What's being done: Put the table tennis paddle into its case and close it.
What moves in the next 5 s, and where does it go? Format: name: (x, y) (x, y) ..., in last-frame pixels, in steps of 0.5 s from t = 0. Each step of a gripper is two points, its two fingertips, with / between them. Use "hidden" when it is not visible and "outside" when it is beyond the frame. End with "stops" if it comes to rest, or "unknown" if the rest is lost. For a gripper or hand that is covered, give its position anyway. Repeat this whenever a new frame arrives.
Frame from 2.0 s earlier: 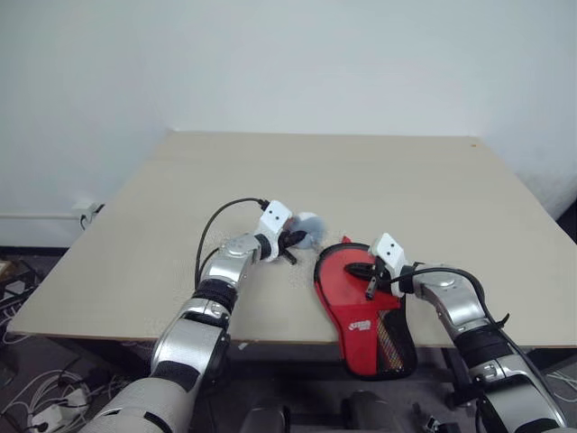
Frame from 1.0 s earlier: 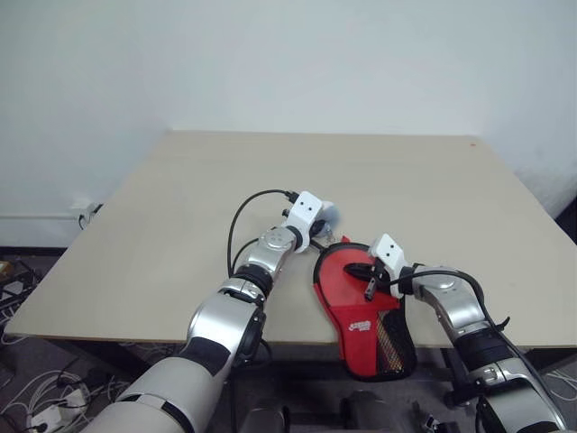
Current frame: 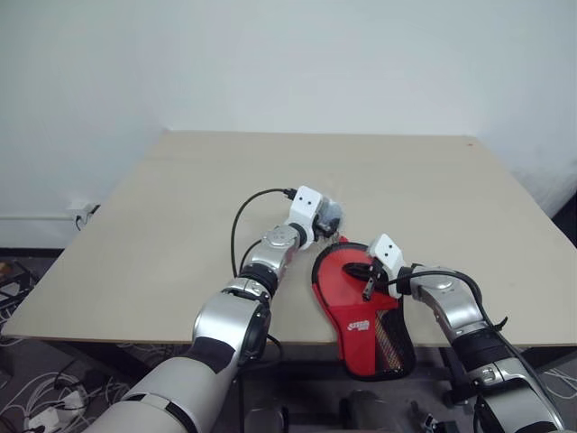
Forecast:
blue and white plush charm: (327, 216) (315, 223) (321, 221) (320, 221) (316, 222) (317, 221) (317, 221) (316, 221) (315, 221) stops
left gripper: (329, 212)/(340, 220) (307, 198)/(328, 199) (325, 199)/(349, 216) (352, 224)/(366, 237) (372, 245)/(377, 249) (377, 262)/(380, 266) (372, 269)/(375, 273) (371, 271)/(372, 274) (367, 269)/(369, 272) (360, 263)/(362, 267) (358, 262)/(359, 266)
right gripper: (342, 268)/(344, 265) (341, 267)/(343, 264) (354, 261)/(357, 258) (373, 252)/(376, 249) (386, 246)/(389, 244) (388, 242)/(390, 240) (387, 235)/(390, 233) (385, 226)/(388, 223) (382, 226)/(385, 223) (373, 228)/(376, 225) (357, 210)/(364, 205)

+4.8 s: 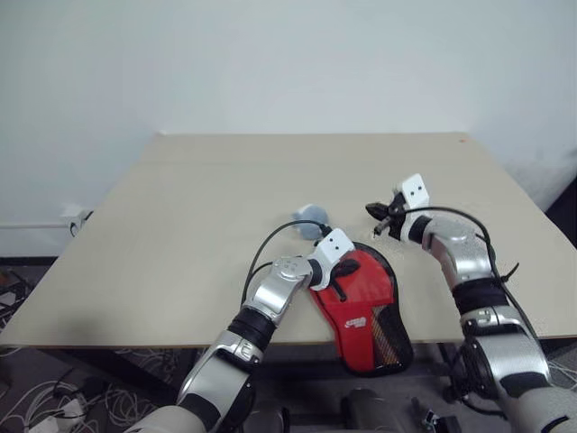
right gripper: (365, 207)/(369, 205) (345, 214)/(356, 206) (327, 219)/(344, 208) (313, 225)/(332, 212) (306, 228)/(327, 215) (303, 228)/(325, 215) (314, 222)/(322, 217) (320, 222)/(327, 215) (319, 221)/(332, 212) (316, 219)/(337, 210) (319, 226)/(335, 218)

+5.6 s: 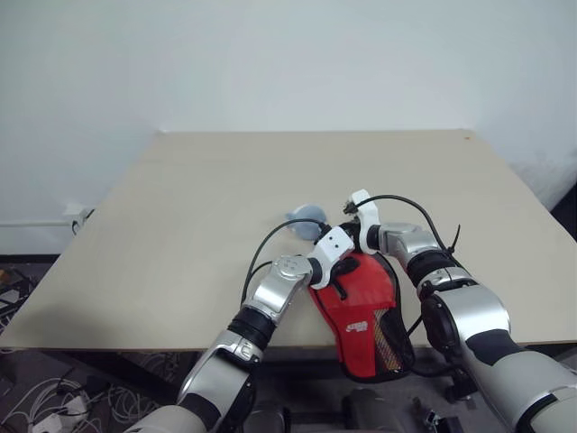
blue and white plush charm: (307, 222) (314, 223) (322, 224) (334, 222) (349, 221) (359, 222) (363, 224) (363, 225) (363, 225) (364, 225) (369, 224)
right gripper: (323, 233)/(332, 227) (330, 232)/(334, 228) (336, 231)/(339, 227) (347, 231)/(350, 227) (363, 232)/(366, 228) (371, 224)/(380, 220) (374, 209)/(393, 206) (363, 202)/(387, 198) (351, 218)/(374, 212) (352, 229)/(372, 221) (364, 229)/(374, 223)

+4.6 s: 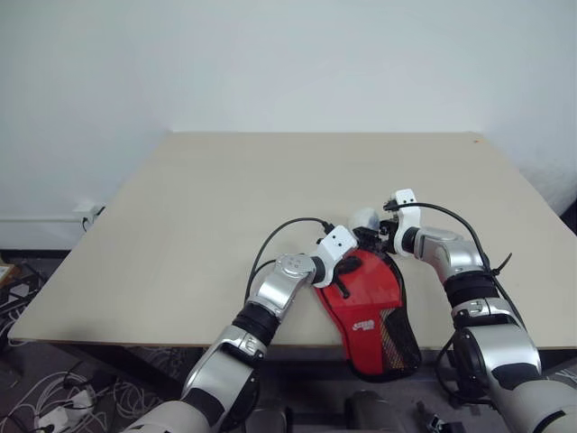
red and black paddle case: (367, 307) (367, 307) (368, 307) (369, 308) (371, 310) (374, 312) (376, 315) (379, 318) (381, 321) (384, 325) (386, 329)
blue and white plush charm: (364, 226) (370, 223) (384, 222) (403, 231) (417, 248) (425, 268) (433, 286) (437, 300) (444, 318) (447, 334) (450, 351)
left gripper: (361, 260)/(362, 263) (362, 260)/(364, 263) (363, 260)/(365, 263) (364, 260)/(366, 264) (365, 261)/(367, 264) (367, 262)/(369, 266) (370, 264)/(372, 267) (373, 266)/(375, 270) (376, 269)/(378, 272) (378, 272)/(380, 275) (379, 274)/(380, 278)
right gripper: (352, 231)/(372, 223) (367, 228)/(375, 224) (383, 225)/(386, 223) (402, 234)/(405, 231) (418, 253)/(420, 251) (427, 276)/(431, 272) (433, 295)/(438, 291) (437, 310)/(442, 305) (444, 331)/(450, 325) (449, 350)/(455, 342) (455, 370)/(462, 359)

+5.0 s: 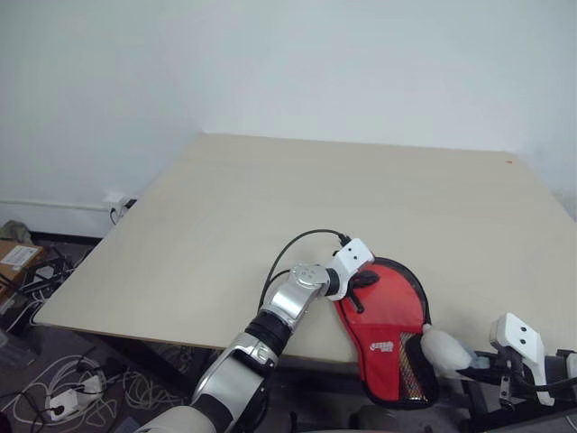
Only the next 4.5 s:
blue and white plush charm: (450, 351) (453, 363) (452, 364) (439, 351) (442, 344) (449, 347) (460, 354) (463, 356) stops
left gripper: (379, 274)/(380, 278) (379, 274)/(381, 278) (378, 273)/(380, 277) (368, 271)/(370, 274) (369, 271)/(371, 274) (367, 268)/(369, 271) (364, 264)/(366, 268) (371, 272)/(373, 275) (381, 275)/(384, 279) (378, 256)/(381, 262)
right gripper: (455, 370)/(462, 359) (461, 383)/(468, 370) (460, 384)/(467, 371) (441, 367)/(452, 349) (437, 357)/(450, 327) (431, 337)/(445, 305) (425, 315)/(439, 284) (428, 330)/(442, 299) (442, 333)/(456, 301) (444, 327)/(460, 295)

